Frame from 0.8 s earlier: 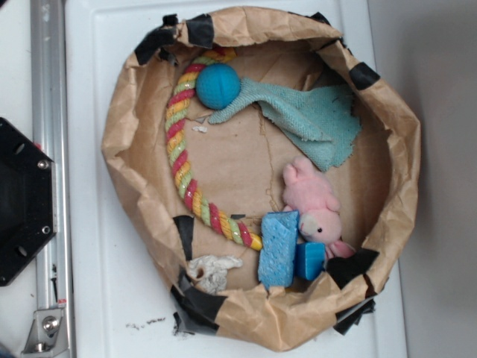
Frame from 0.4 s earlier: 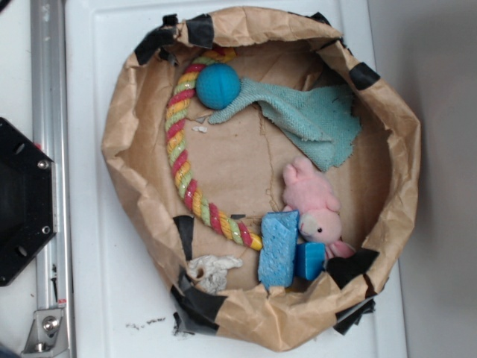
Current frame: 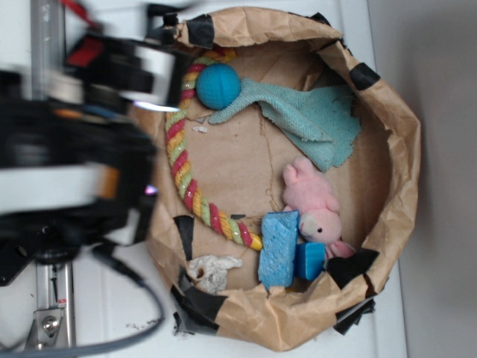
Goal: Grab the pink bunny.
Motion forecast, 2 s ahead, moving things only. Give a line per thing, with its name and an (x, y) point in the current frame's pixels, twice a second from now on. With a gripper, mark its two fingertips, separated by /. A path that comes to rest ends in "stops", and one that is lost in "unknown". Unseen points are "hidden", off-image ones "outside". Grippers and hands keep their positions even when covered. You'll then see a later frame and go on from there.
robot's right gripper: (160, 90)/(139, 188) (316, 128)/(258, 181) (318, 179)/(256, 203) (348, 201)/(286, 224) (343, 211)/(305, 230)

